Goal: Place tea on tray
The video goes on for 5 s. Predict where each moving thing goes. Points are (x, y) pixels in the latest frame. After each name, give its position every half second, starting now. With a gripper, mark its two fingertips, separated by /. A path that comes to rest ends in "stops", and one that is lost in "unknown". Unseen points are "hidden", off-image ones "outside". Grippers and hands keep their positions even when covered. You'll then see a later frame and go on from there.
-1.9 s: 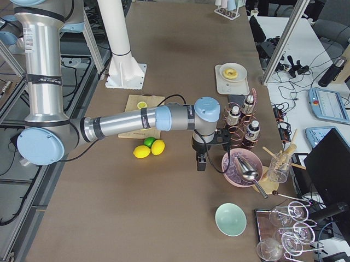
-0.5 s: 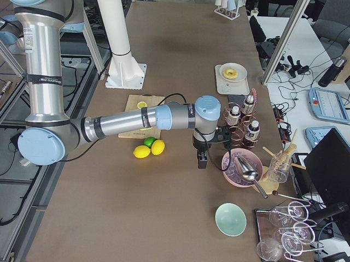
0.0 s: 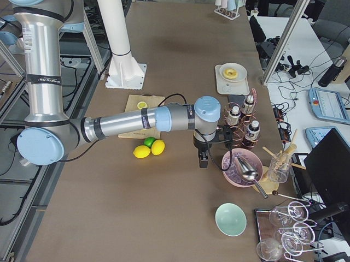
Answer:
robot's right gripper: (200, 147)/(202, 165) (201, 143)/(204, 161) (210, 122)/(214, 139) (213, 98)/(216, 112) (222, 102)/(226, 115) (226, 106)/(230, 117) (231, 106)/(234, 116) stops

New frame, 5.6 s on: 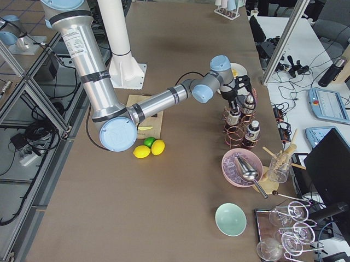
dark tea bottle with white cap: (232, 120) (234, 118) (235, 112) (233, 102) (226, 85) (219, 69) (211, 62) (202, 61) (194, 60) (190, 61) (188, 62)
robot's right gripper: (234, 107)/(236, 112) (237, 105)/(238, 110) (239, 99)/(241, 103) (238, 87)/(239, 92) (234, 69)/(236, 74) (225, 52)/(226, 56) (211, 43)/(212, 47) (201, 44)/(201, 47) (193, 46)/(193, 49) (190, 48)/(190, 51) (189, 49)/(189, 52)

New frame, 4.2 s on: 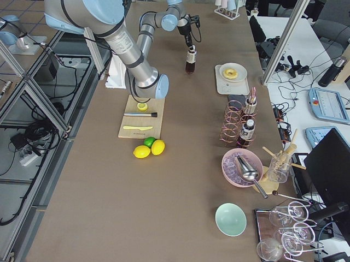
robot's left gripper: outside outside outside outside outside (207, 9)/(205, 10) (204, 27)/(203, 29) (200, 37)/(198, 41) (195, 42)/(192, 48) (194, 43)/(190, 51) (191, 46)/(188, 54)
robot's right gripper: (192, 47)/(192, 50) (189, 48)/(190, 51) (189, 49)/(189, 52) (190, 47)/(191, 53) (197, 42)/(198, 51) (208, 53)/(210, 62) (216, 75)/(218, 86) (215, 100)/(218, 113) (211, 122)/(216, 136) (211, 131)/(216, 146) (211, 134)/(216, 149)

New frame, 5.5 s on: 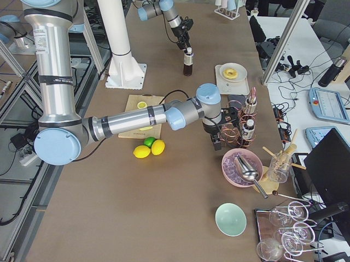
dark tea bottle with white cap: (188, 63) (188, 63) (188, 63) (188, 63) (188, 63) (190, 61) (191, 59) (206, 60) (225, 61) (233, 67) (240, 73)
robot's left gripper: (189, 48)/(186, 53) (188, 49)/(186, 53) (189, 49)/(186, 53) (189, 49)/(187, 53) (190, 48)/(188, 53) (190, 50)/(188, 53) (192, 47)/(191, 49) (206, 44)/(205, 47) (228, 46)/(228, 49) (242, 54)/(242, 57) (243, 59)/(243, 62)
robot's right gripper: (212, 133)/(217, 149) (213, 133)/(218, 148) (213, 132)/(218, 147) (214, 132)/(219, 147) (214, 132)/(219, 147) (213, 132)/(218, 147) (213, 132)/(218, 147) (214, 132)/(219, 148) (214, 134)/(218, 150) (212, 138)/(216, 155) (210, 142)/(213, 159)

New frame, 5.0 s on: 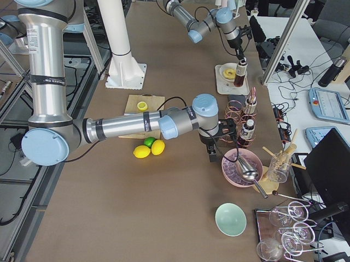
robot's left gripper: (243, 59)/(243, 62) (239, 64)/(239, 67) (238, 63)/(238, 68) (241, 50)/(242, 57) (230, 27)/(230, 34) (220, 7)/(217, 14) outside/(203, 3) outside/(197, 0) outside/(195, 1) stops
robot's right gripper: (210, 142)/(213, 159) (208, 144)/(211, 161) (208, 144)/(211, 161) (210, 142)/(212, 159) (202, 154)/(203, 172) (194, 168)/(193, 187) (193, 171)/(192, 191) (194, 171)/(192, 190) (195, 170)/(193, 189) (197, 168)/(196, 187) (198, 166)/(198, 185)

